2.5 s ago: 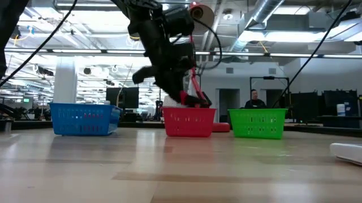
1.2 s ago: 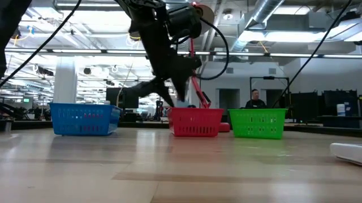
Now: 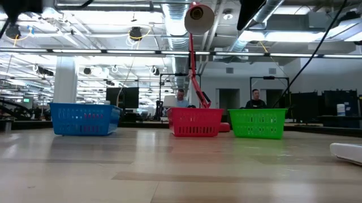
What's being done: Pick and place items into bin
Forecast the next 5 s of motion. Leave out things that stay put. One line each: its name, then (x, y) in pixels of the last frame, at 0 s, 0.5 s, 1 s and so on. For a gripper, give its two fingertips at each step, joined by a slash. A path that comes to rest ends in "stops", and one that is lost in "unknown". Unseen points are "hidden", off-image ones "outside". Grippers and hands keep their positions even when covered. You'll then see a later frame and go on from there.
pink scissors: hidden hidden hidden hidden hidden (84, 58) (149, 62) (197, 87) (199, 107) hidden hidden
robot's left gripper: (16, 23)/(11, 13) outside outside outside outside outside (163, 61)/(163, 61) (199, 96)/(199, 96) (196, 106)/(200, 104) (196, 100)/(202, 99) (192, 45)/(197, 41)
robot's right gripper: (240, 29)/(239, 30) (233, 26)/(233, 28) (231, 25)/(231, 27) (231, 25)/(231, 27) (230, 24)/(230, 26) (229, 24)/(229, 26) (243, 25)/(243, 27) (260, 14)/(260, 17) (260, 14)/(260, 17) (260, 14)/(261, 17) (289, 41)/(290, 44)

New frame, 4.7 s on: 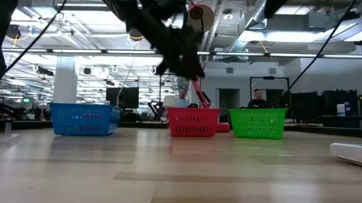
robot's left gripper: (198, 83)/(204, 80) (185, 38)/(190, 35) (189, 20)/(186, 12) (242, 39)/(243, 34) (309, 89)/(311, 91) (322, 93)/(311, 116) (361, 110)/(357, 142) (361, 111)/(350, 143) outside/(347, 147) outside/(347, 145) outside/(345, 143)
robot's right gripper: (267, 15)/(267, 19) (312, 53)/(309, 57) outside outside outside outside outside outside outside outside outside

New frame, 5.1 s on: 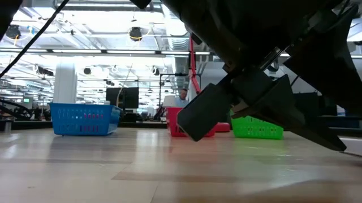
flat white box: (354, 147) hidden hidden hidden hidden (266, 96) (256, 104) hidden hidden hidden hidden
robot's left gripper: outside/(346, 144) outside/(359, 161) outside outside (314, 73)/(314, 74) (254, 89)/(254, 89) (249, 103)/(249, 105) (251, 94)/(252, 103) (247, 62)/(249, 71) outside outside

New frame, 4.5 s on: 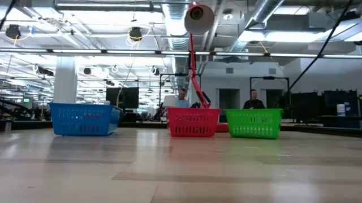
robot's left gripper: outside outside outside outside outside outside outside (46, 18)/(26, 7) stops
robot's right gripper: outside outside (291, 8)/(291, 8) (299, 5)/(299, 5) (305, 25)/(305, 25) (300, 32)/(300, 32) (300, 36)/(300, 36) stops

